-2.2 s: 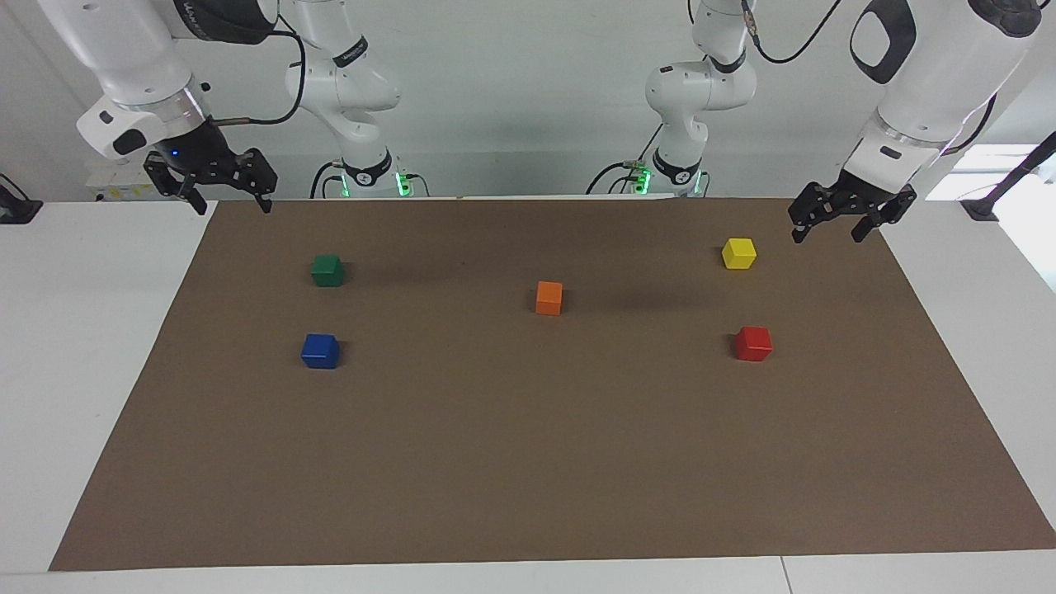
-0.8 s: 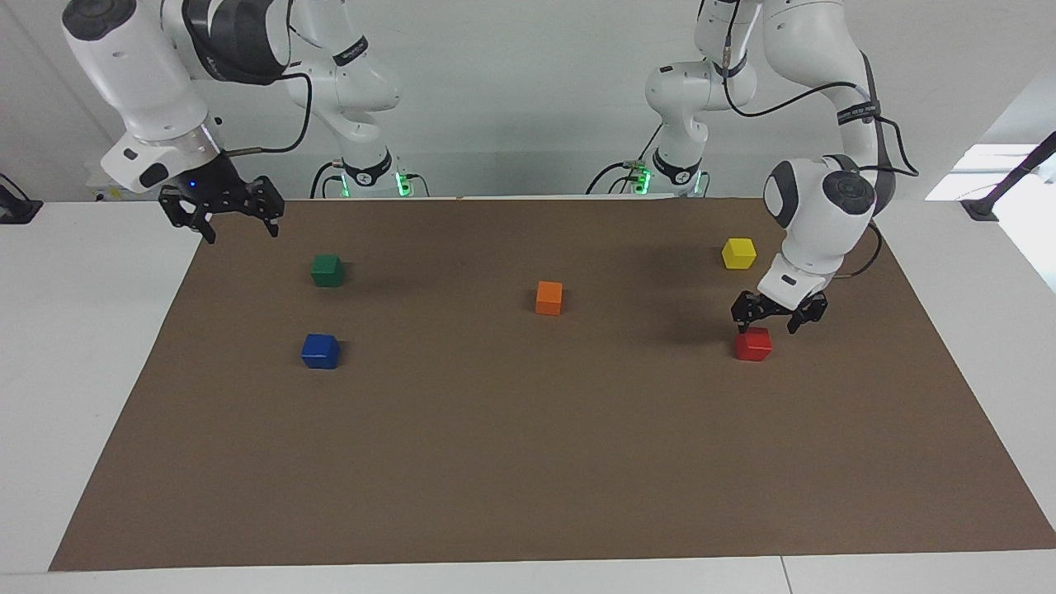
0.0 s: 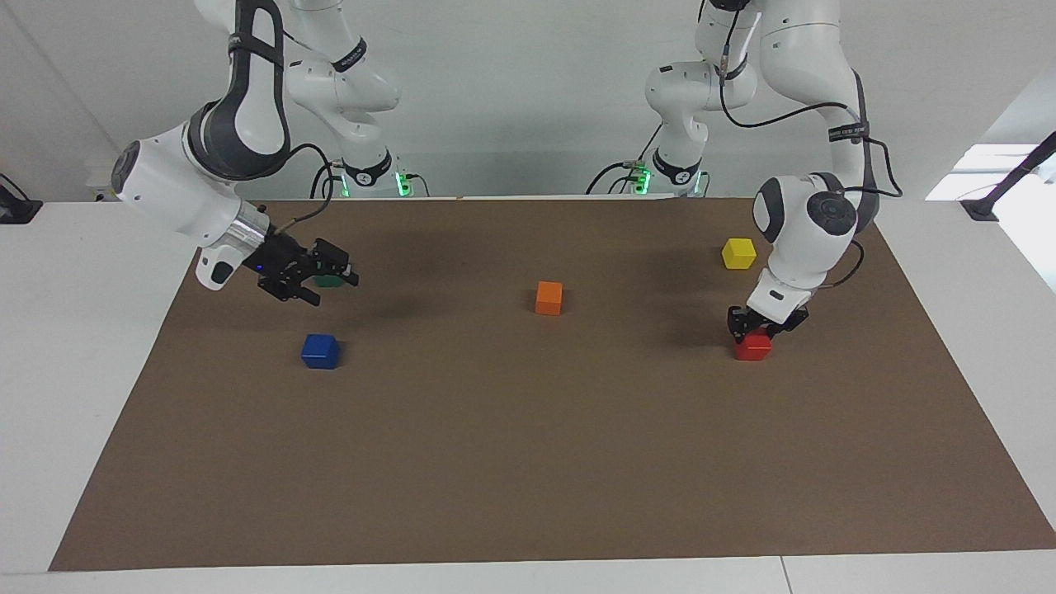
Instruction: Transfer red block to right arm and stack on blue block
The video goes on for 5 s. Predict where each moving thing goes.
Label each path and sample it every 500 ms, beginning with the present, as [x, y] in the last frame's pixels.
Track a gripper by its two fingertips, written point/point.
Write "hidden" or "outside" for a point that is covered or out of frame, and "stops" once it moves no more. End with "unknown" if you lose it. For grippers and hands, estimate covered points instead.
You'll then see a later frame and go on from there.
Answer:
red block: [752, 343] [728, 281] [627, 206] [552, 195] [508, 182] [489, 171] [484, 165] [491, 168] [500, 172] [497, 177] [482, 181]
robot's left gripper: [738, 342]/[767, 340] [727, 284]/[748, 276] [622, 201]/[639, 189] [547, 199]/[554, 178] [505, 187]/[508, 165] [486, 177]/[489, 154] [481, 171]/[485, 149] [486, 173]/[490, 150] [614, 184]/[612, 142] [737, 212]/[756, 189] [769, 270]/[811, 255]
robot's right gripper: [319, 300]/[354, 282] [388, 274]/[399, 241] [424, 231]/[415, 190] [449, 205]/[417, 168] [484, 186]/[445, 154] [502, 182]/[460, 153] [511, 173]/[478, 149] [511, 167]/[486, 150] [516, 171]/[492, 153] [532, 183]/[513, 160] [501, 191]/[497, 163]

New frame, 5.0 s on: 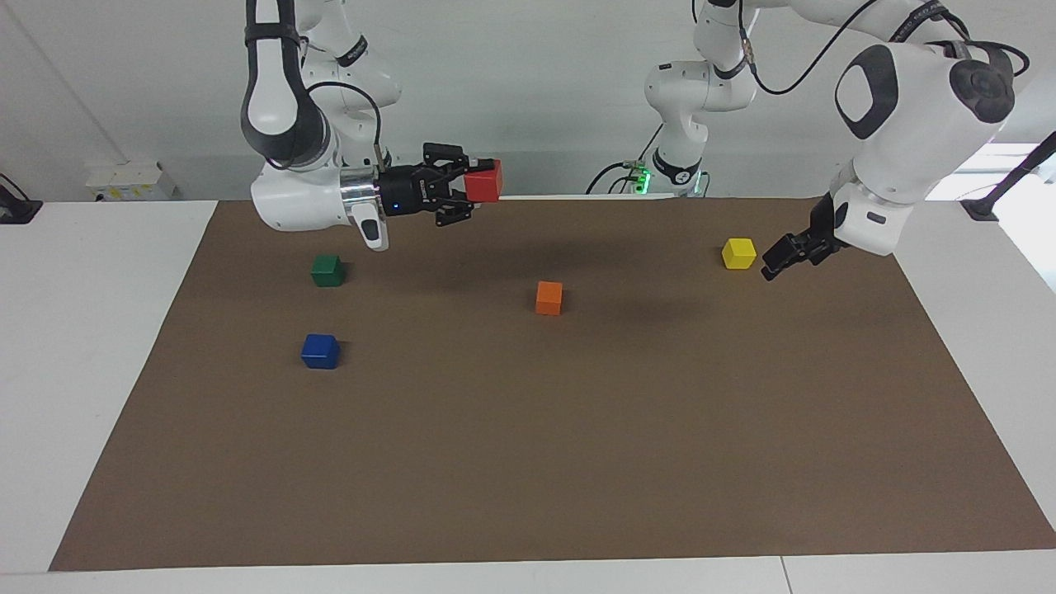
red block: [482, 182] [421, 230] [368, 255] [327, 293] [306, 322] [306, 334] [310, 339] stops
robot's left gripper: [769, 273]/[812, 258] [768, 299]/[814, 287] [759, 286]/[807, 278] [773, 258]/[825, 253] [782, 239]/[834, 236] stops
robot's right gripper: [498, 193]/[495, 165] [424, 239]/[441, 219] [331, 272]/[359, 266] [299, 302]/[327, 301] [295, 327]/[322, 328] [296, 339]/[324, 340] [303, 343]/[329, 344] [291, 342]/[336, 343] [260, 336]/[312, 332] [221, 269]/[282, 260] [211, 217]/[269, 213]

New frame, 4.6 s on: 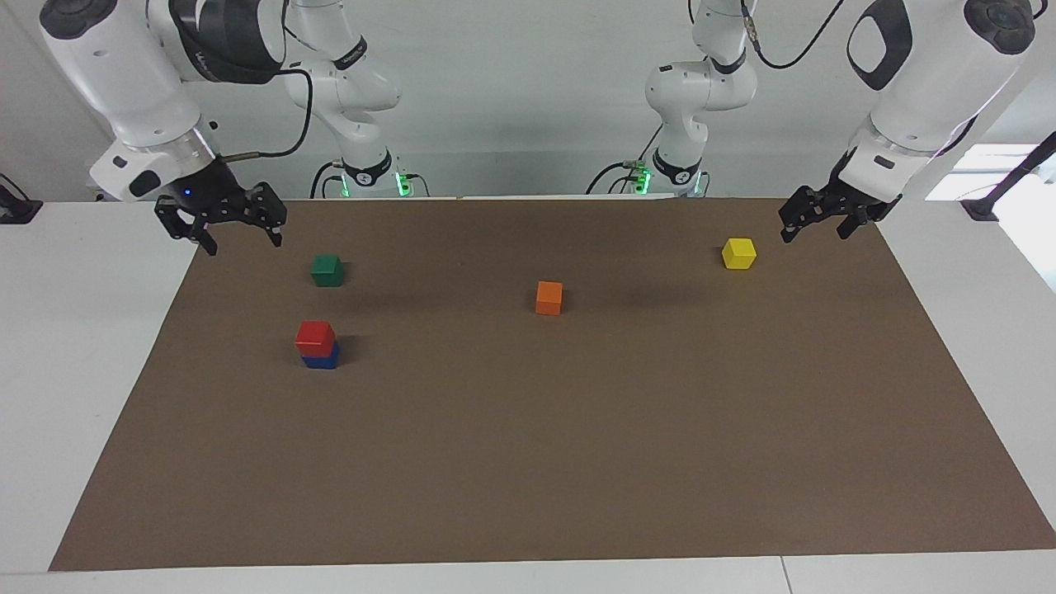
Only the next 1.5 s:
robot's right gripper: [215, 249]/[275, 241] [207, 215]/[266, 212] [197, 219]/[258, 218] [196, 219]/[257, 218]

